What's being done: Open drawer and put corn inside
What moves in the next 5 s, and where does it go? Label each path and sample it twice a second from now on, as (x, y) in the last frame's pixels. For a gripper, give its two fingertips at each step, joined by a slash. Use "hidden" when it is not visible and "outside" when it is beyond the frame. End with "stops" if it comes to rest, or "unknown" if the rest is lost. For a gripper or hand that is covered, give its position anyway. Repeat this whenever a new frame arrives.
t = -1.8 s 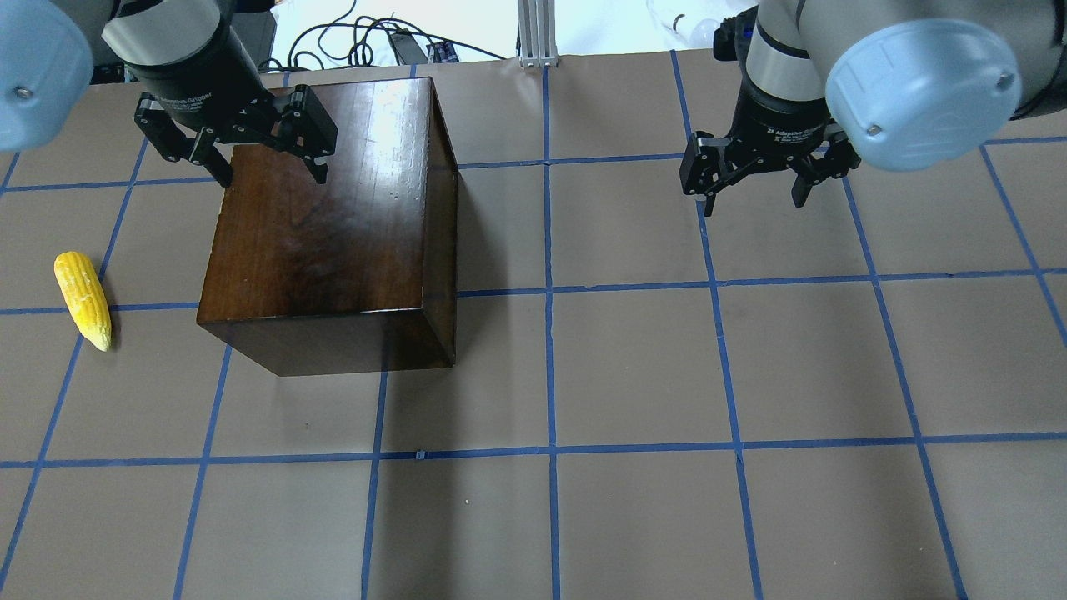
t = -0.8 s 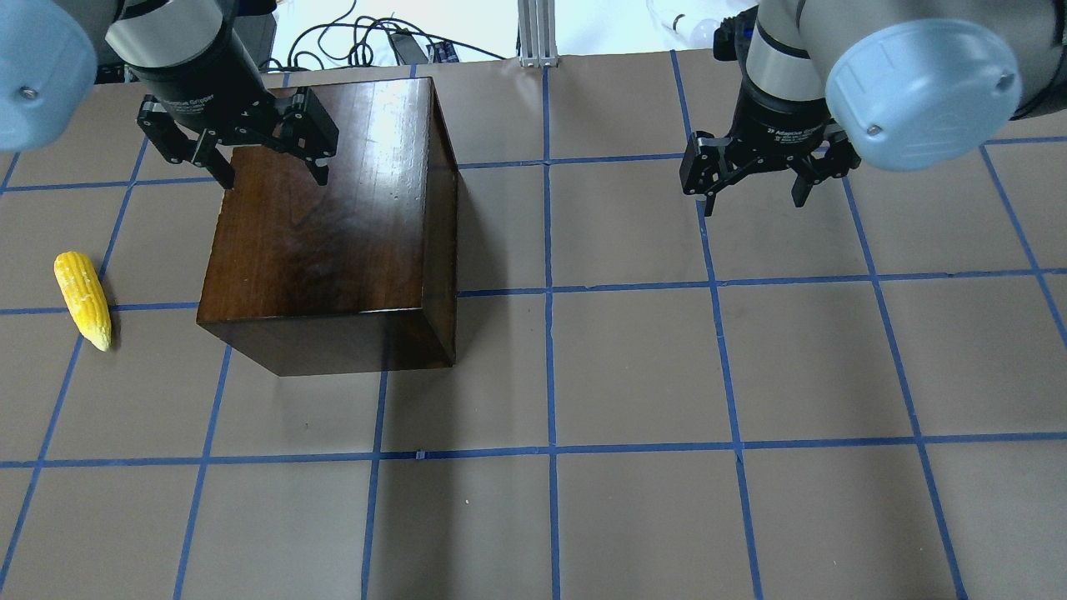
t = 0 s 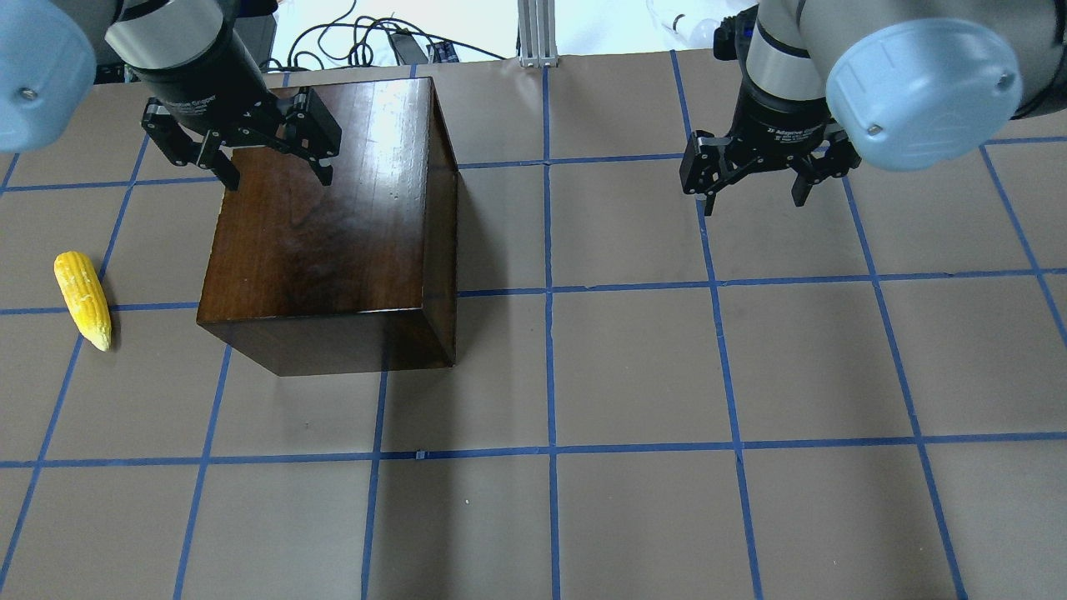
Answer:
robot's left gripper: (240, 183)/(325, 178) (240, 183)/(324, 178) (203, 177)/(286, 173) (138, 182)/(216, 179) (100, 193)/(174, 192) (74, 206)/(146, 201) (83, 224)/(148, 218) (123, 229)/(182, 222) (148, 234)/(200, 228) (168, 235)/(217, 227) (176, 238)/(221, 227)

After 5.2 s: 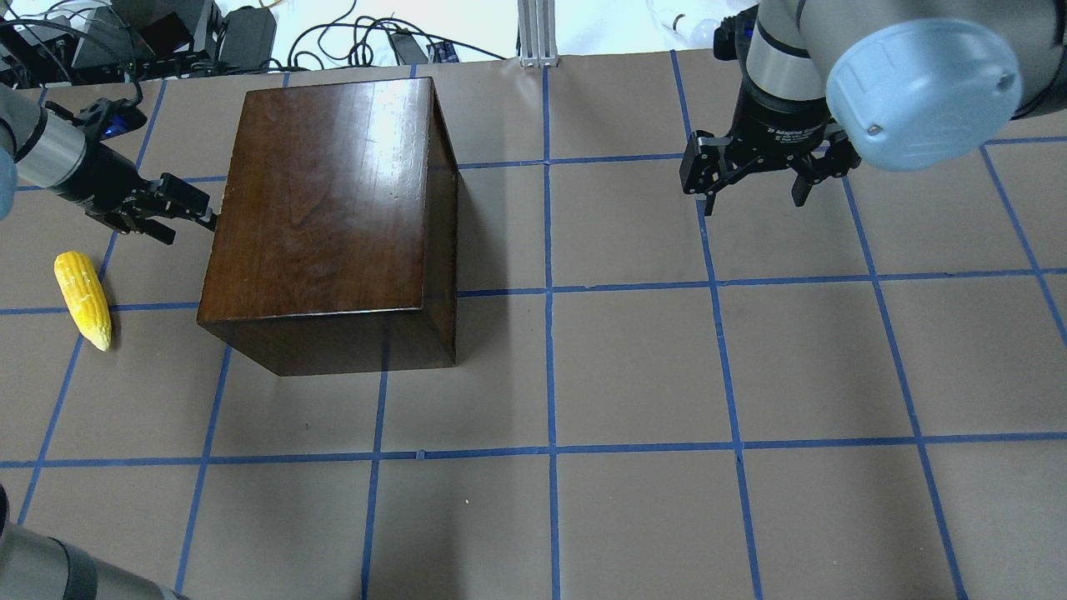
wooden drawer with dark front: hidden hidden hidden hidden (234, 222) (219, 224) (206, 226) (195, 228) stops
robot's left gripper: (177, 238)/(222, 228) (188, 237)/(230, 224) (195, 244)/(236, 230) (191, 244)/(233, 231) (174, 244)/(220, 234) (153, 241)/(202, 233) (135, 247)/(184, 237) (120, 249)/(170, 239) (107, 244)/(158, 234) (101, 241)/(153, 232) (58, 229)/(116, 222)

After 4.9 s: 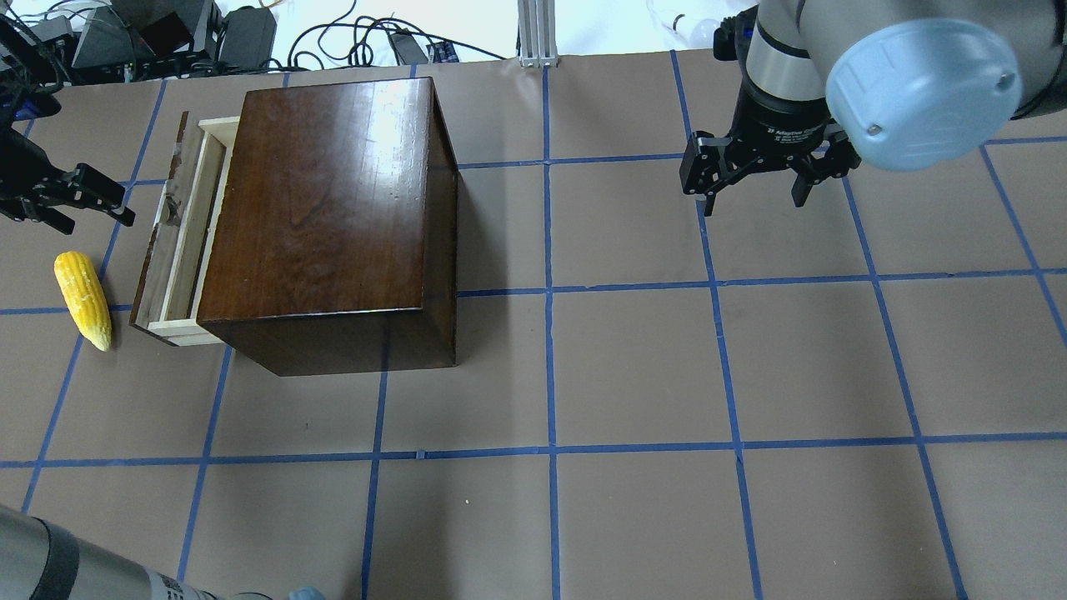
yellow corn cob: (83, 300) (83, 300) (83, 300) (83, 300) (79, 303) (73, 305) (54, 296) (54, 249) (99, 204) (156, 196) (172, 201)
robot's left gripper: (72, 229)/(128, 222) (17, 253)/(77, 243) (38, 274)/(94, 263) (52, 287)/(105, 277) (63, 290)/(101, 283) (73, 288)/(90, 285) (56, 283)/(71, 280) (46, 222)/(62, 221) (114, 177)/(131, 178) (164, 175)/(180, 175) (177, 182)/(193, 180)

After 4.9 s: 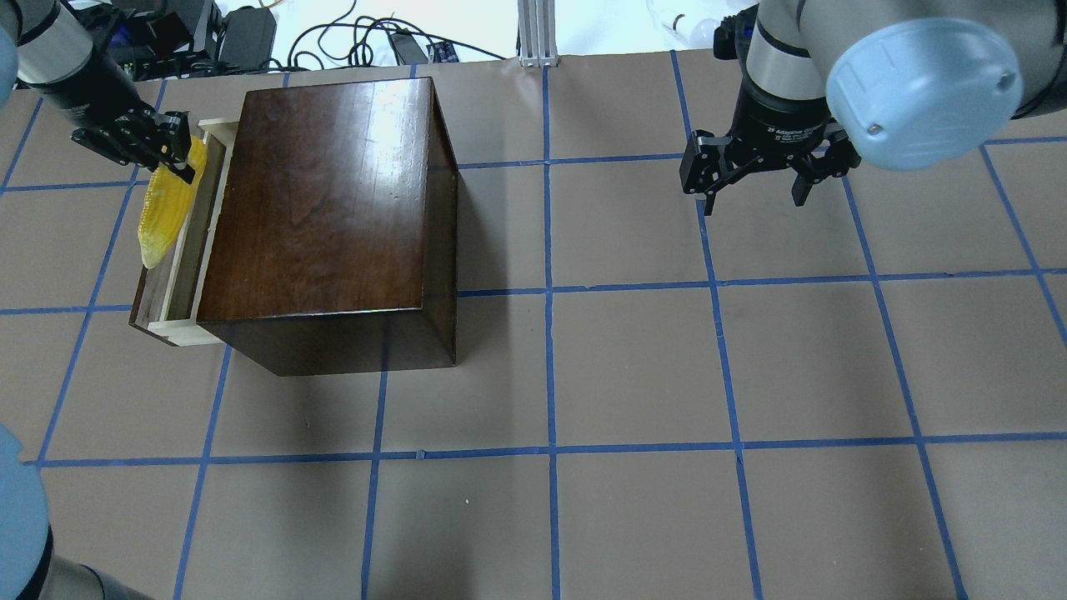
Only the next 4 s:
yellow corn cob: (170, 200) (179, 206) (191, 211) (218, 210) (214, 214) stops
robot's left gripper: (173, 180)/(190, 179) (185, 189)/(201, 188) (177, 191)/(213, 188) (153, 177)/(215, 171) (175, 154)/(243, 151) (251, 153)/(326, 149) (273, 173)/(354, 171) (252, 183)/(337, 184) (251, 186)/(337, 186)

